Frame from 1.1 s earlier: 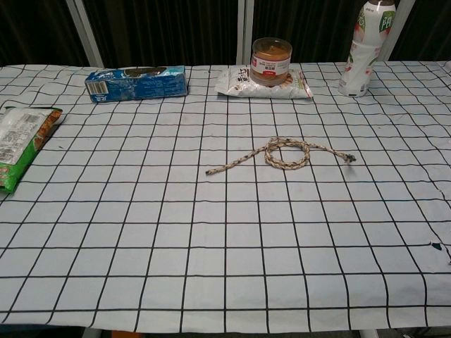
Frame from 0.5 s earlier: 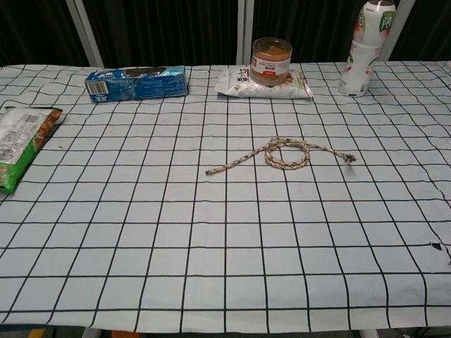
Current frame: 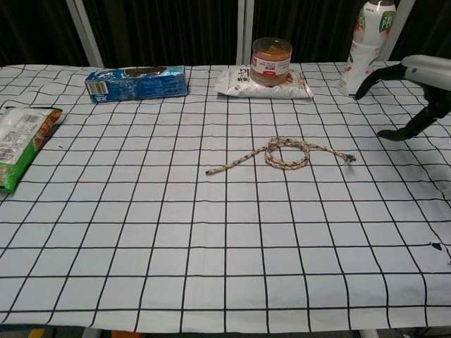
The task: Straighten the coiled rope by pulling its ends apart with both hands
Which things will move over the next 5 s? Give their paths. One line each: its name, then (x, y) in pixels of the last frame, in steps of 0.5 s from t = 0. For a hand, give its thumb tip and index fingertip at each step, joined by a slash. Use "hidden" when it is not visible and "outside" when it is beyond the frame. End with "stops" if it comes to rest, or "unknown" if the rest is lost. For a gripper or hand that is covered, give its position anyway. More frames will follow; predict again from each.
left robot hand: outside outside outside outside outside outside (122, 127)/(139, 97) (170, 147)/(182, 120) (213, 167)/(221, 144) (221, 171)/(226, 152) (224, 171)/(227, 160)
right robot hand: (378, 134)/(356, 99) (338, 149)/(326, 127) (331, 151)/(325, 140) (330, 152)/(327, 146) (330, 153)/(328, 148) (330, 143)/(328, 139) (329, 139)/(326, 134) (332, 138)/(330, 133) (336, 138)/(333, 134) stops

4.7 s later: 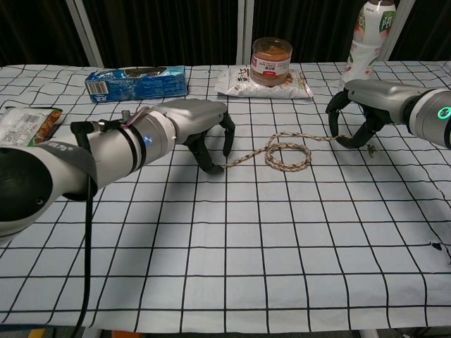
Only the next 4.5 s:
beige braided rope: (286, 152) (287, 152) (287, 152) (288, 151) (288, 148) (276, 150) (264, 146) (262, 147) (263, 156) (264, 158)
left robot hand: (222, 170)/(225, 155) (225, 172)/(228, 163) (226, 169)/(228, 163) (223, 164)/(225, 160) (191, 149)/(193, 144) (108, 127)/(110, 123) (84, 138)/(85, 133) (80, 144)/(82, 140) (83, 160)/(94, 139) outside
right robot hand: (338, 139)/(335, 135) (340, 139)/(337, 135) (340, 139)/(337, 136) (344, 137)/(341, 134) (374, 126)/(372, 123) outside outside outside (450, 161)/(443, 136) outside

